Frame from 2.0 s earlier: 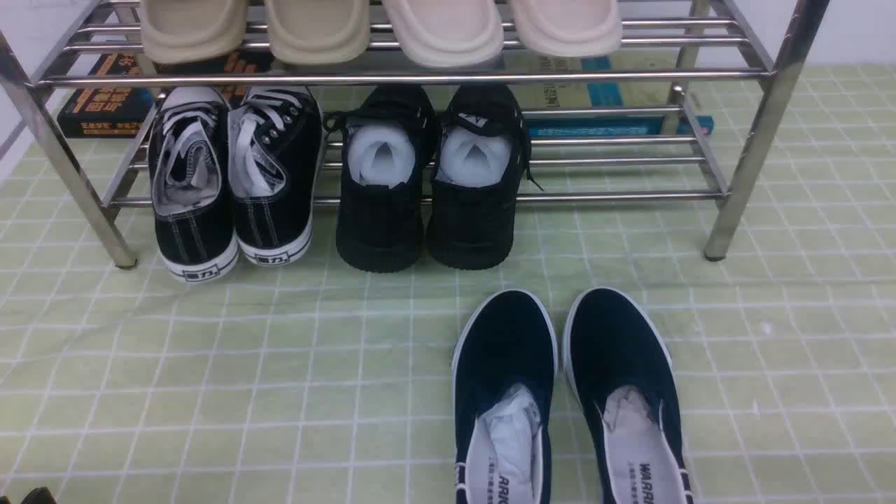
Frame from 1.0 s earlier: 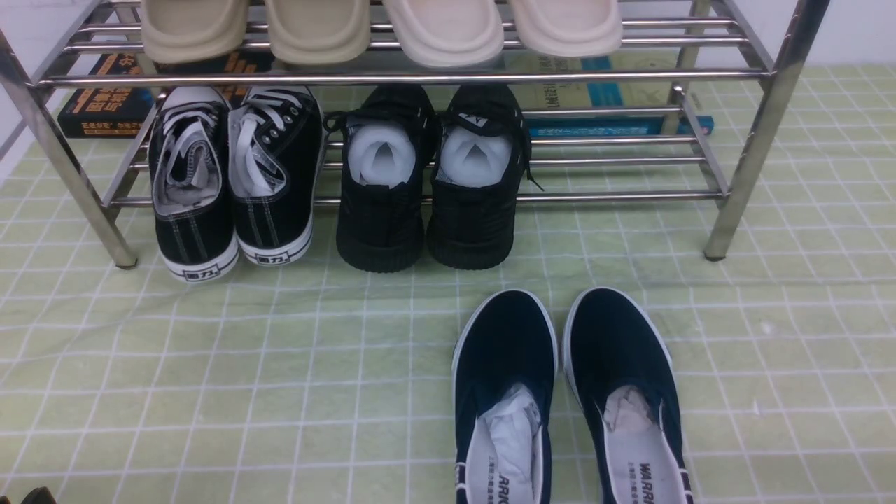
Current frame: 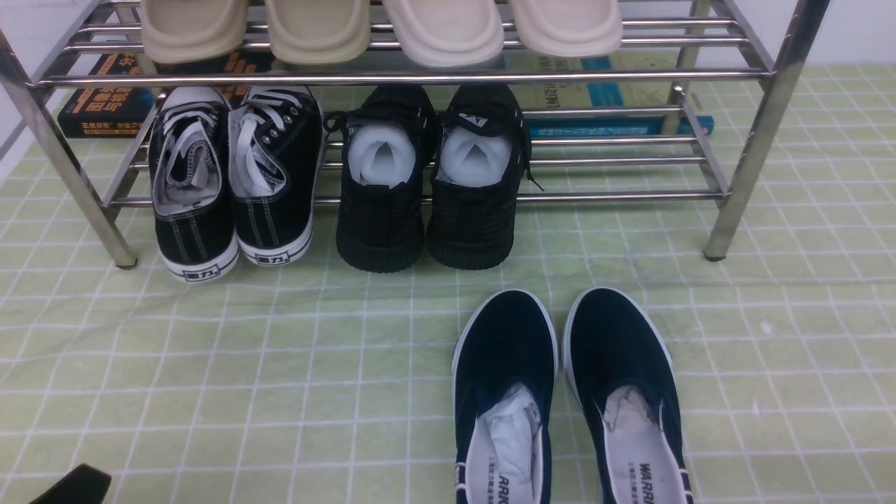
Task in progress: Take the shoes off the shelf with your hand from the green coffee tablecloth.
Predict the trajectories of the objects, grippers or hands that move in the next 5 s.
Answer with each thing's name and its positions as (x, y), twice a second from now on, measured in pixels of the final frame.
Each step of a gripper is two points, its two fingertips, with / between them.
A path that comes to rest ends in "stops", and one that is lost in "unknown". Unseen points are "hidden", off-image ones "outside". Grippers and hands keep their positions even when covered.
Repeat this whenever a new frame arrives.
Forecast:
black canvas sneaker with white laces: (195, 179) (195, 179) (195, 179) (195, 179) (195, 179) (188, 190) (159, 267) (176, 405) (261, 398) (263, 393) (263, 391)
robot's left gripper: (72, 501)/(82, 479) (40, 461)/(38, 437) (37, 383)/(38, 382) (99, 286)/(122, 267) (123, 195)/(163, 171) (158, 216)/(166, 212) (72, 256)/(73, 256) (126, 456)/(127, 455) (209, 428)/(211, 427) (205, 433)/(213, 430) (163, 369)/(213, 353)

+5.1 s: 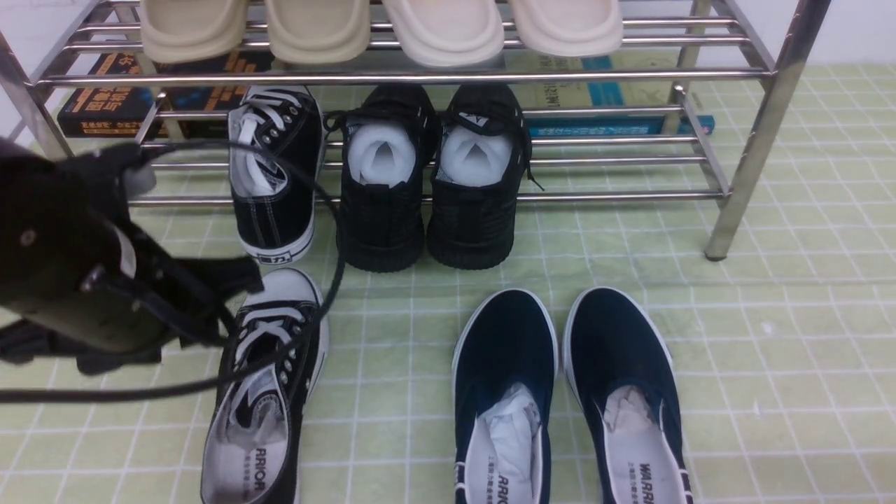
black canvas sneaker with white laces: (274, 171) (274, 171) (274, 171) (274, 171) (238, 191) (202, 210) (242, 282) (334, 388) (325, 388) (337, 394) (350, 400)
robot's left gripper: (160, 344)/(210, 328) (133, 212)/(136, 211) (195, 191)/(204, 187) (221, 191)/(255, 175) (243, 205)/(245, 204) (171, 183)/(172, 182) (154, 358)/(155, 357) (305, 434)/(306, 434) (269, 406)/(270, 405) (283, 408)/(285, 408) (302, 409)/(304, 409)

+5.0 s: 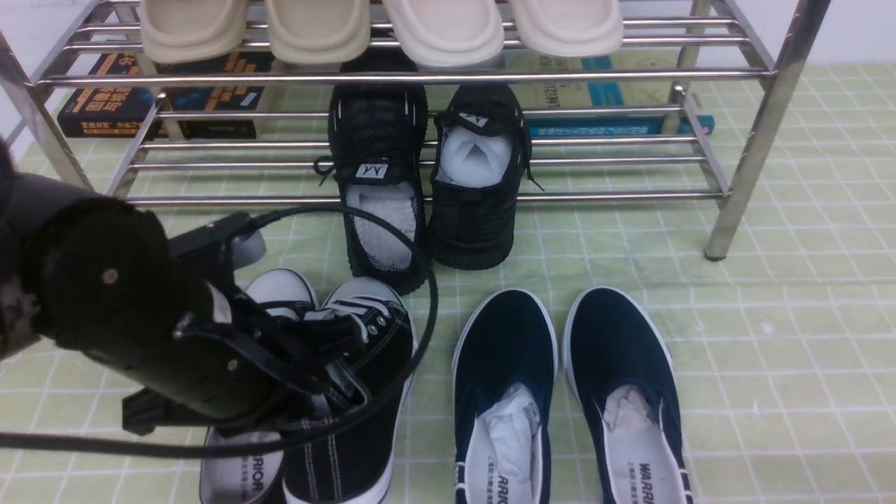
black canvas sneaker with white laces: (350, 400) (326, 410) (345, 404) (356, 404) (343, 423) (360, 417) (355, 403) (351, 396) (356, 404) stops
robot's left gripper: (302, 409)/(304, 409) (274, 423)/(276, 422) (287, 406)/(288, 406) (312, 402)/(315, 401) (285, 428)/(287, 427) (318, 398)/(321, 397) (308, 366)/(313, 364) (313, 359)/(319, 356) (310, 374)/(316, 371) (289, 398)/(341, 383) (72, 322)/(77, 323)

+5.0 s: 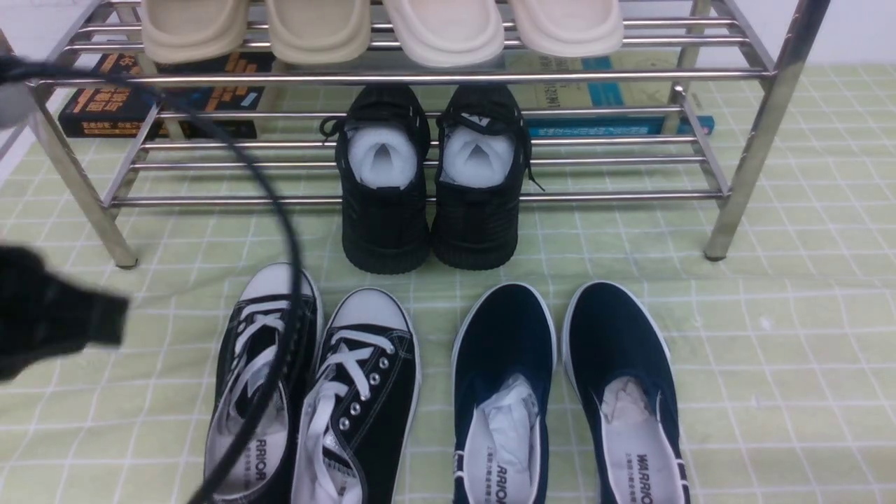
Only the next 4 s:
robot's left gripper: (72, 322)/(77, 323) outside outside (96, 485)/(98, 485) outside outside outside stops

